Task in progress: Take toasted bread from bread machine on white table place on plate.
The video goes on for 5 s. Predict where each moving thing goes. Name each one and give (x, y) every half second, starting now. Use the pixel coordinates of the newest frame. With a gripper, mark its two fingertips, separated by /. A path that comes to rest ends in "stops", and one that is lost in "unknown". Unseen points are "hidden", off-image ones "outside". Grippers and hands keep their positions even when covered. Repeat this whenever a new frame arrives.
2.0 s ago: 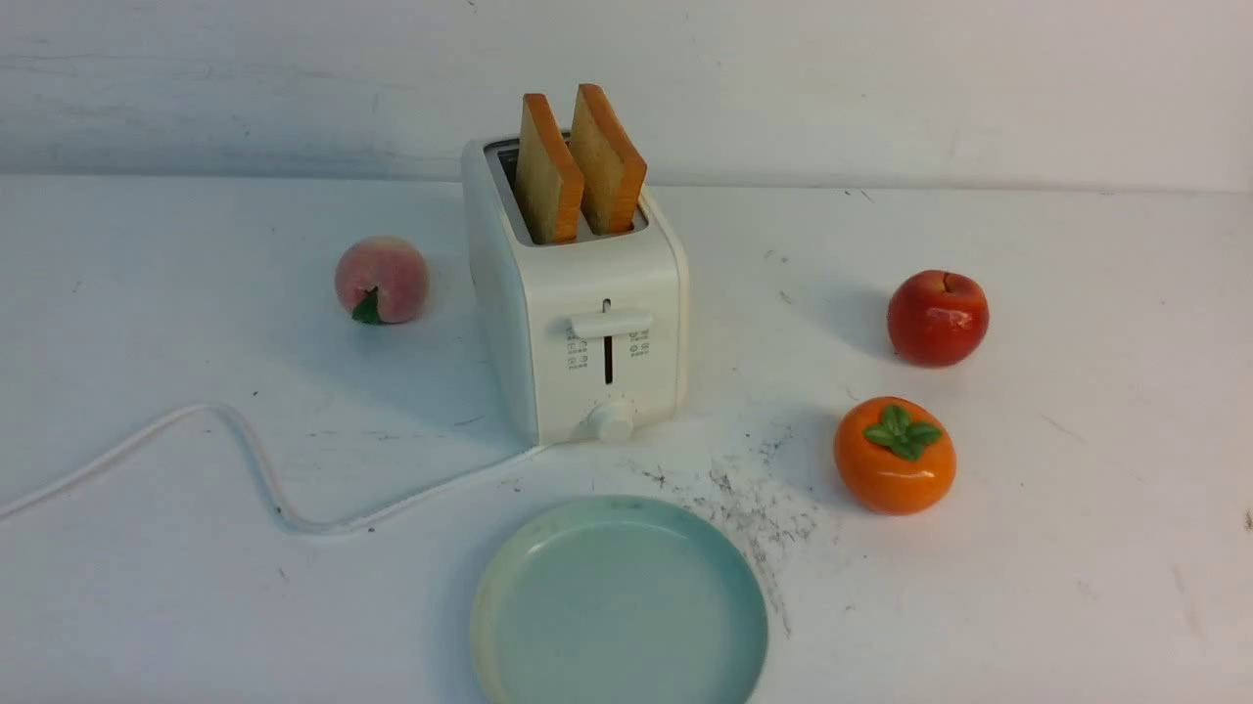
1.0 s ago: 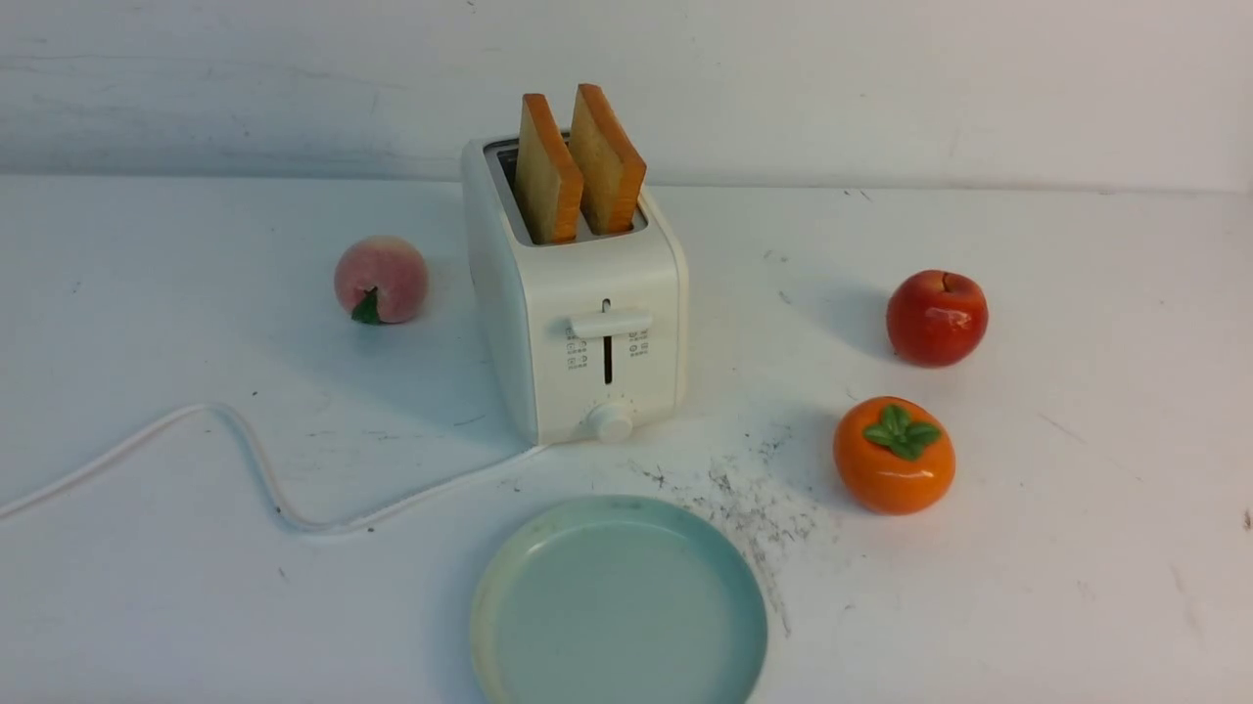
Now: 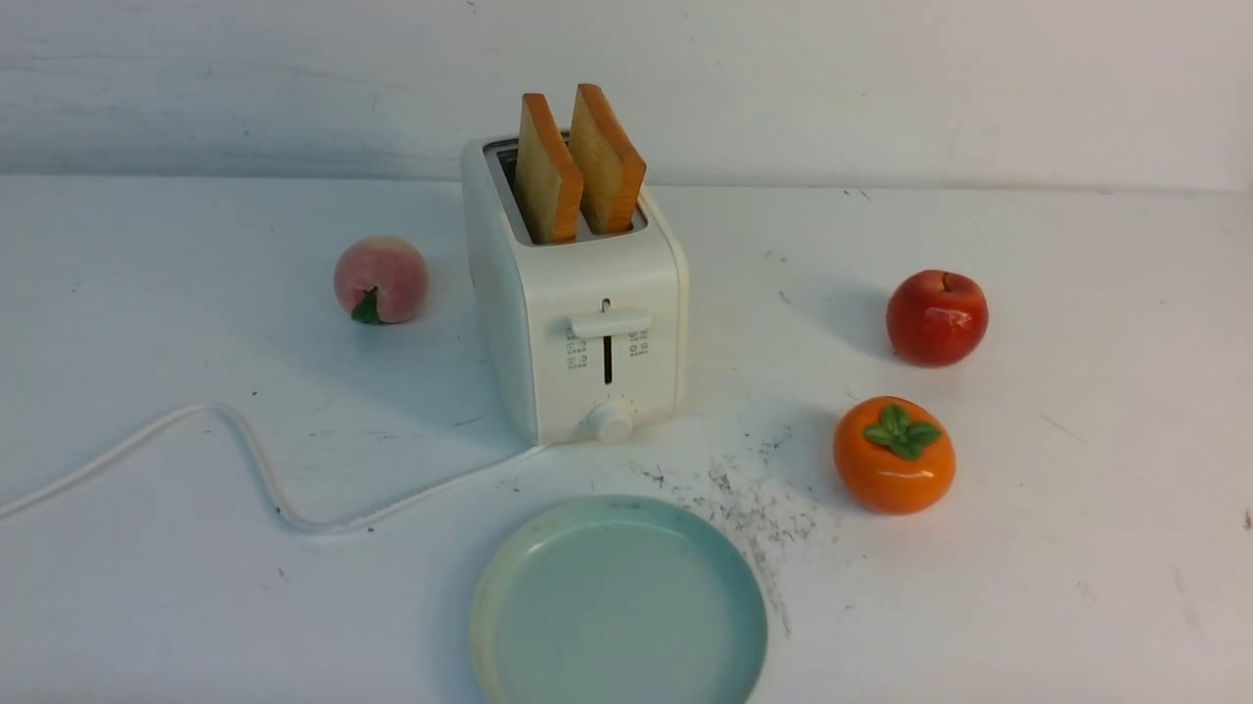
slice of toast: (607, 170) (607, 170) (607, 170) (607, 170) (607, 170) (607, 170) (603, 170) (605, 168) (644, 6) (625, 240) (605, 474)
robot's left gripper: outside outside/(78, 694) outside/(81, 678) outside/(84, 678) outside/(85, 679) outside/(93, 688) outside/(92, 690) outside/(93, 691) outside/(95, 693) outside/(95, 695) outside
robot's right gripper: outside outside outside (1244, 594)/(1244, 594) (722, 253)/(724, 253) (622, 106)/(658, 102) (600, 159)/(663, 154) (620, 182)/(639, 181) outside (909, 341)/(928, 337) (676, 515)/(687, 516)

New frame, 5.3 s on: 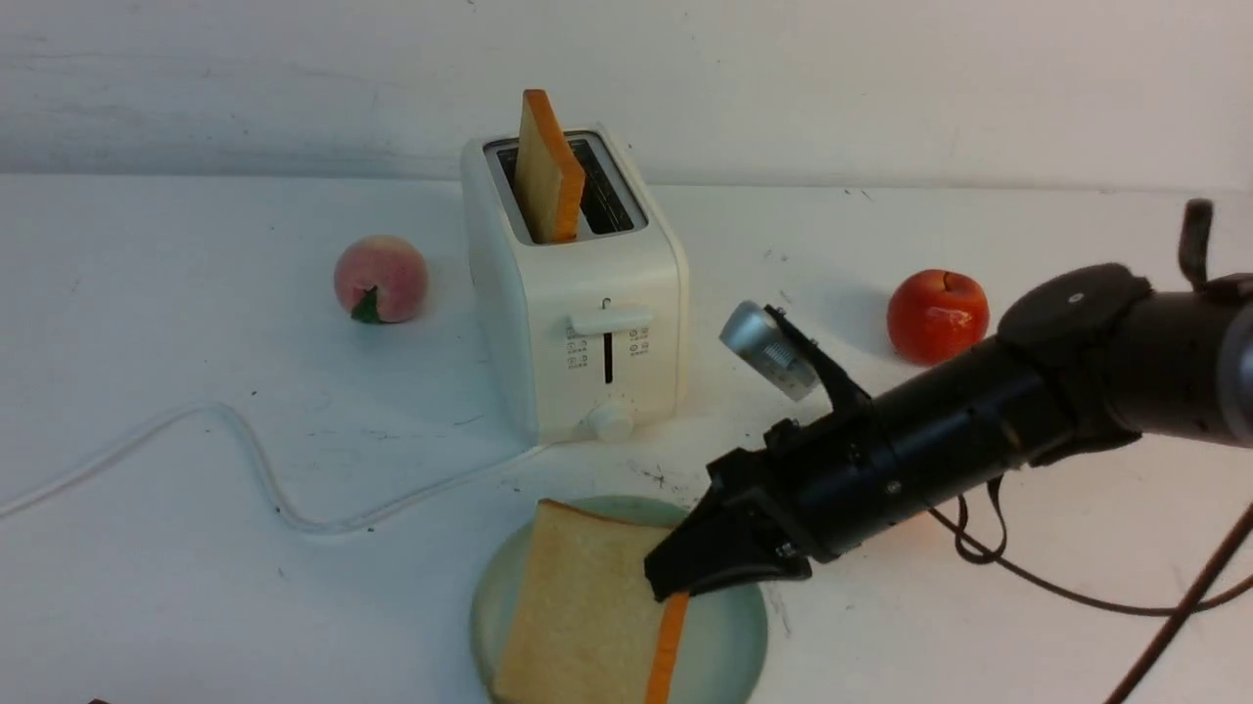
slice of toast: (593, 614) (587, 636) (599, 643) stops
pale green plate: (619, 618) (591, 634) stops
robot's left gripper: outside outside outside outside outside (374, 402)/(374, 402) (352, 325)/(352, 325) (503, 231)/(529, 224) (545, 163)/(616, 149) (554, 158)/(621, 156) (538, 148)/(593, 155)
robot's right gripper: (654, 573)/(666, 576) (659, 610)/(684, 613) (710, 549)/(767, 552) (971, 375)/(972, 375) outside outside outside outside outside outside outside

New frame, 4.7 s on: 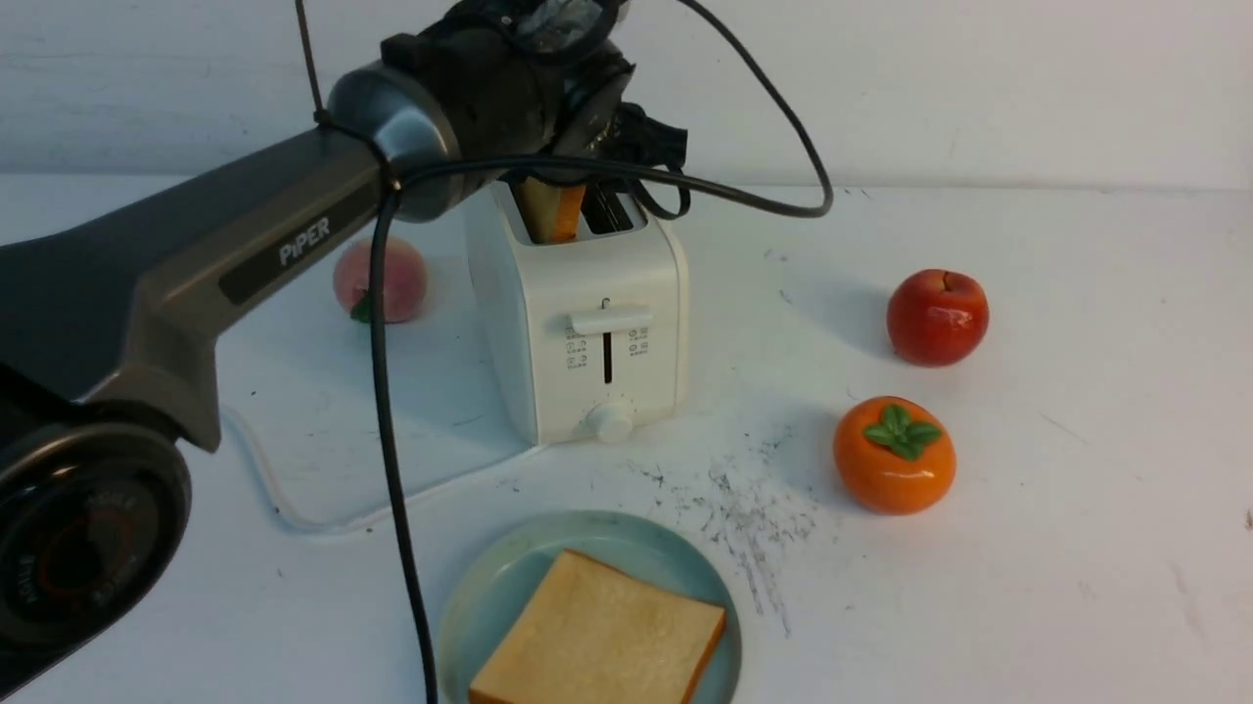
slice of toast: (548, 176) (547, 176) (542, 169) (514, 109) (451, 57) (452, 261) (501, 528) (536, 579) (555, 602) (569, 618) (570, 618)
robot's left gripper: (546, 161)/(608, 165) (535, 146)/(589, 156) (552, 153)/(569, 157) outside outside (462, 335)/(482, 337) (543, 432)/(558, 441) (588, 493)/(602, 503) (614, 544)/(636, 557) (602, 507)/(703, 549) (687, 435)/(724, 448)

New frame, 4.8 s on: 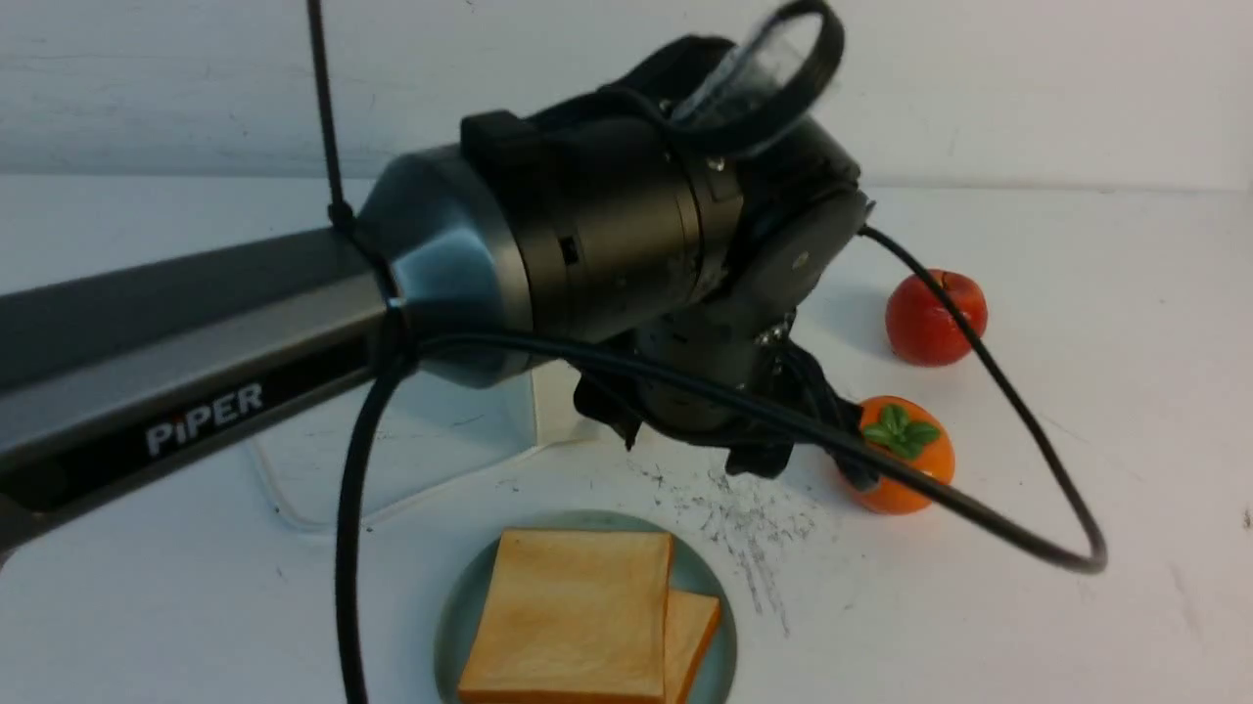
robot's left gripper: (636, 427)/(728, 457) (729, 469)/(729, 469) (730, 470)/(730, 470) (712, 458)/(712, 458) (754, 431)/(754, 431) (739, 397)/(739, 397) (550, 60)/(550, 60) (136, 532)/(136, 533) (343, 634)/(345, 634) (341, 662)/(345, 663) (404, 645)/(410, 647)

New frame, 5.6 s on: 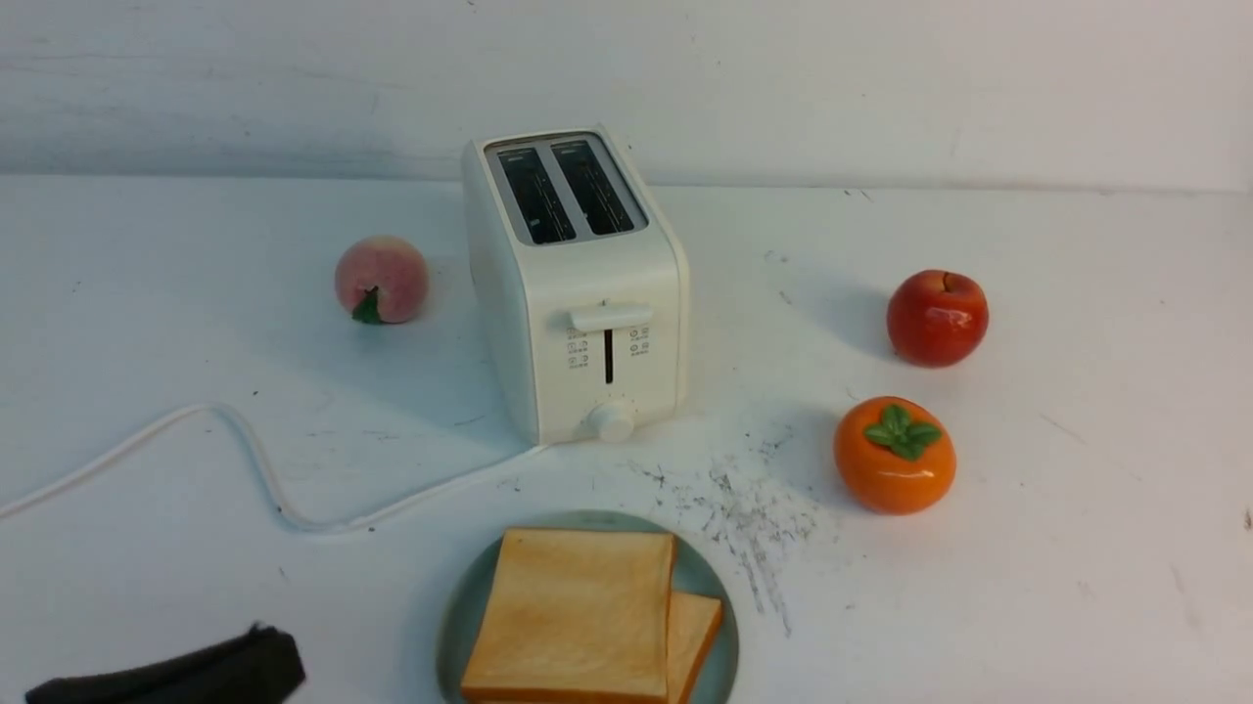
robot's left gripper: (311, 672)/(316, 676) (91, 683)/(100, 682) outside stops

